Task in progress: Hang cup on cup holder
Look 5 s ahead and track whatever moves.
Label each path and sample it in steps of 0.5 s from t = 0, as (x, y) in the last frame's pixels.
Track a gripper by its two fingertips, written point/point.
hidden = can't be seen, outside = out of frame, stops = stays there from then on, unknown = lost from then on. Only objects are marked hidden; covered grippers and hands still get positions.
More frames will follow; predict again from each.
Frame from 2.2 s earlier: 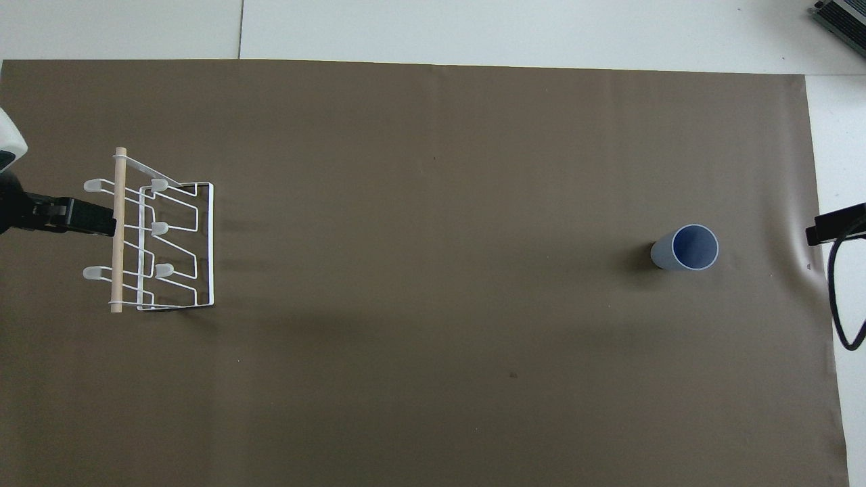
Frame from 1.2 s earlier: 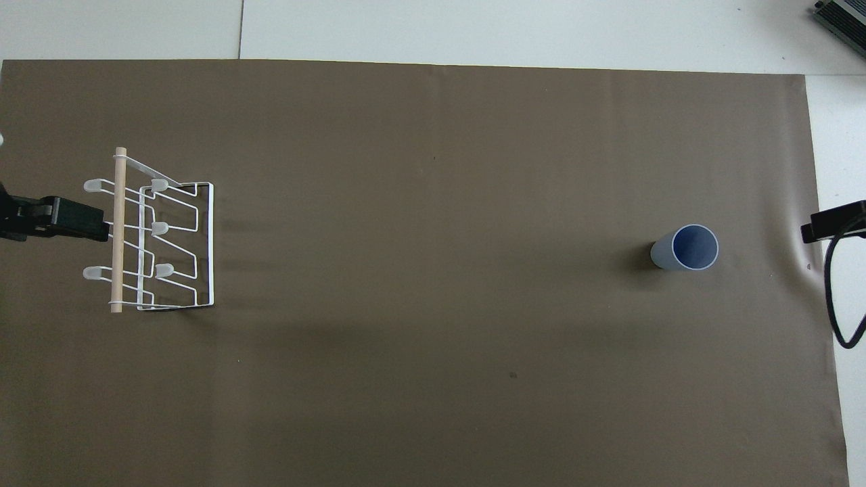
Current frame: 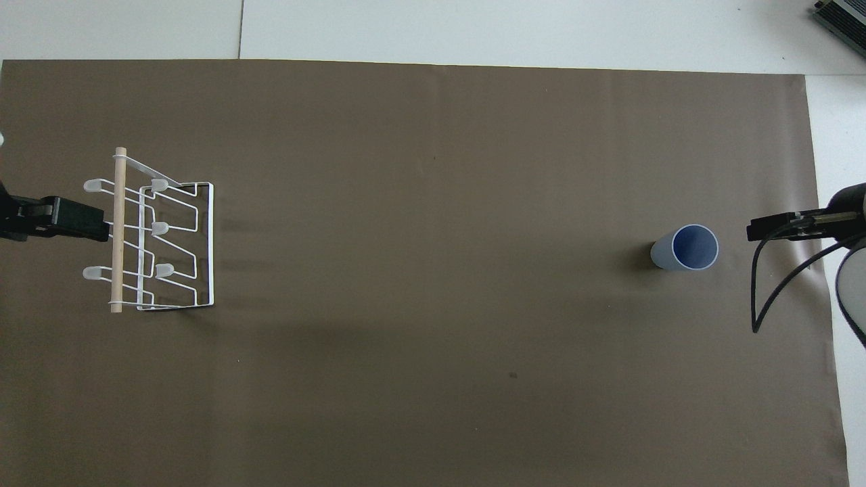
blue plastic cup: (685, 249) (685, 249) (685, 249) (685, 249) (685, 249) (684, 250) (684, 250) (655, 235) (561, 228) (482, 239) (432, 239)
robot's left gripper: (99, 230)/(22, 230) (100, 230)/(24, 230) (99, 229)/(23, 230) (100, 229)/(24, 230) (104, 230)/(33, 234) (111, 234)/(42, 239) (128, 227)/(64, 240) (153, 199)/(103, 236) (185, 199)/(149, 247) (232, 187)/(222, 259) (261, 176)/(268, 252)
robot's right gripper: (816, 229)/(753, 232) (764, 234)/(709, 237) (741, 237)/(690, 240) (733, 247)/(683, 250) (722, 253)/(683, 255) (705, 254)/(694, 255) (702, 251)/(699, 252) (679, 230)/(676, 230) (572, 229)/(570, 229) (499, 243)/(497, 243) (453, 240)/(451, 240)

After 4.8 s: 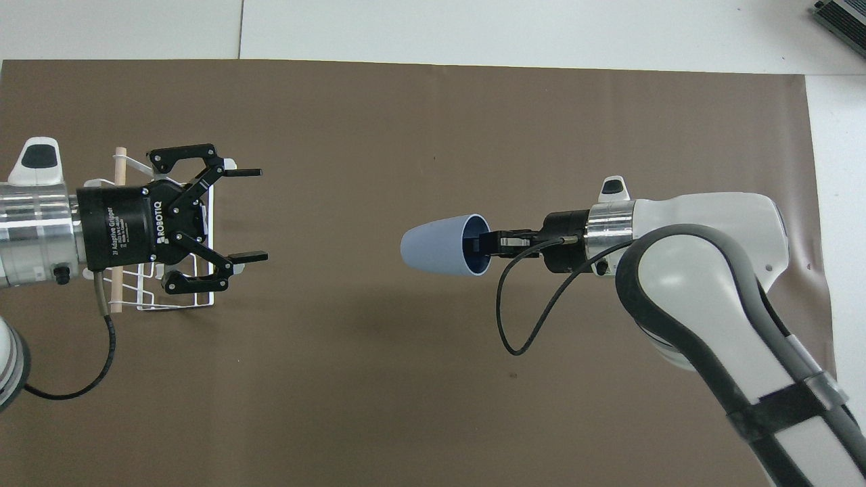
blue plastic cup: (447, 246) (403, 223) (364, 240) (343, 246) (343, 243) (342, 242) (328, 243) (281, 251) (242, 244) (184, 199) (148, 152)
robot's left gripper: (254, 172)/(260, 249) (297, 194)/(303, 268) (331, 202)/(337, 275) (333, 201)/(340, 272) (338, 207)/(344, 266) (338, 207)/(345, 265) (325, 206)/(329, 263) (275, 213)/(269, 264) (241, 211)/(219, 255) (166, 158)/(137, 198) (137, 99)/(103, 134)
robot's right gripper: (465, 248)/(463, 248) (423, 227)/(421, 226) (384, 239)/(382, 239) (360, 245)/(358, 245) (362, 242)/(360, 242) (380, 238)/(355, 231) (406, 228)/(367, 222) (474, 187)/(424, 204) (595, 160)/(545, 194) (733, 190)/(677, 213) (765, 225)/(703, 234)

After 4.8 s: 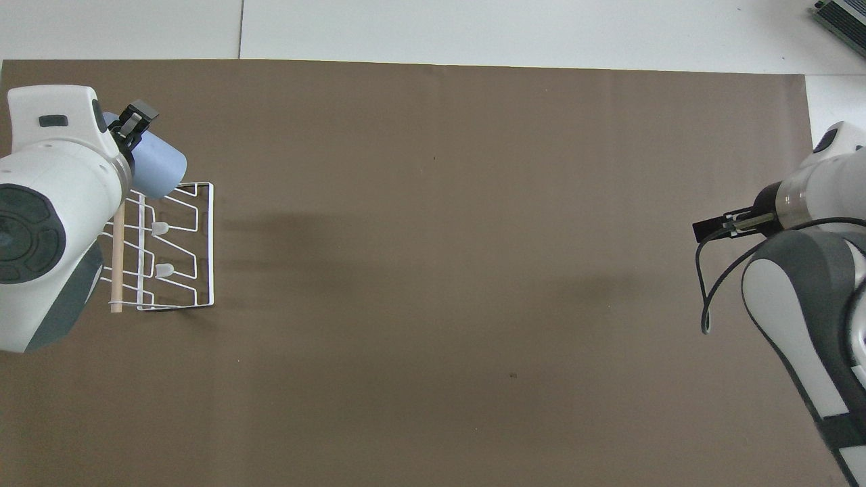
blue plastic cup: (149, 161) (146, 141) (148, 148) (152, 163) (167, 178) (180, 191) stops
robot's left gripper: (137, 117)/(105, 155) (136, 99)/(100, 131) (137, 106)/(100, 136) (145, 122)/(107, 150) (153, 127)/(105, 162) (150, 119)/(103, 156) (151, 95)/(114, 142) (138, 116)/(88, 159) (116, 183)/(45, 206) (87, 208)/(9, 217) (105, 215)/(28, 221)
robot's right gripper: (760, 218)/(700, 231) (778, 225)/(714, 232) (822, 239)/(749, 242) (808, 252)/(735, 253) (808, 242)/(737, 240) stops

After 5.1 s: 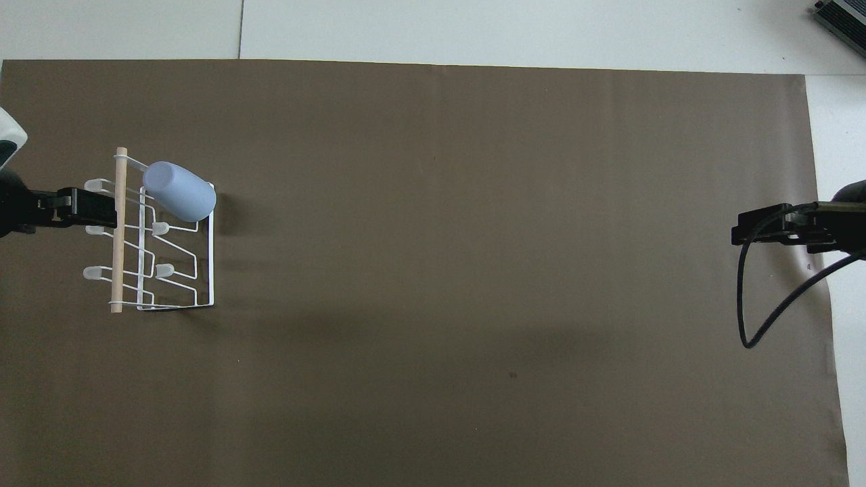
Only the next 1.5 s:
robot's left gripper: (107, 217)/(30, 222) (91, 227)/(13, 223) (95, 224)/(19, 220) (98, 228)/(23, 224)

